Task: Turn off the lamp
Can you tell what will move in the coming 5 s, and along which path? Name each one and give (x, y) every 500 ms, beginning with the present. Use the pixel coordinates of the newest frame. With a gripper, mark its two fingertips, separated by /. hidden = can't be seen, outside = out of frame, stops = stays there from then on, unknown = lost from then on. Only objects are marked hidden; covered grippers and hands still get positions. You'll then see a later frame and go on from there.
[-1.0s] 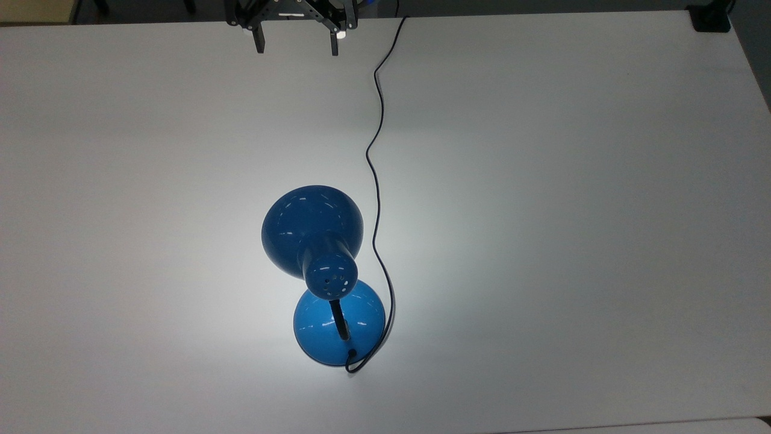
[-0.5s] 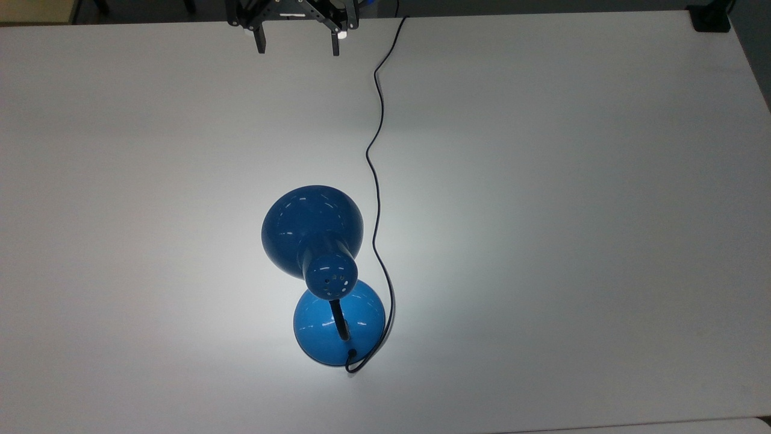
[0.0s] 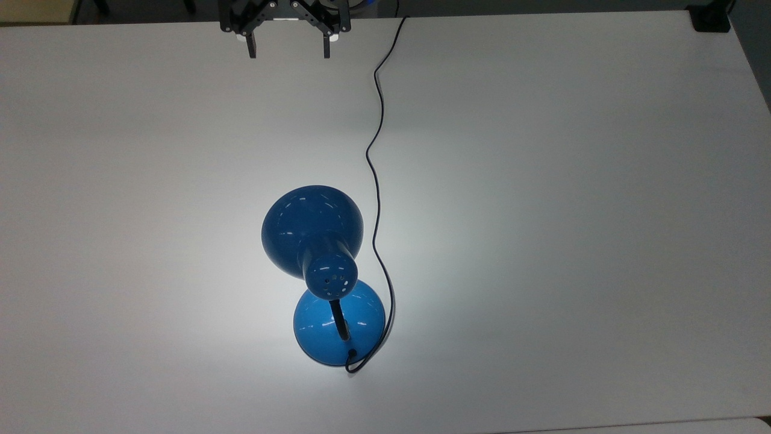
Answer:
black robot gripper: (253, 57)/(326, 57) (266, 105)/(286, 104) (280, 170)/(287, 169) (297, 229)/(303, 228) (320, 266)/(326, 266) (325, 281)/(331, 281) (328, 285)/(334, 285) (329, 287)/(335, 287) (317, 250)/(334, 250) (291, 152)/(341, 154) (267, 47)/(341, 47)

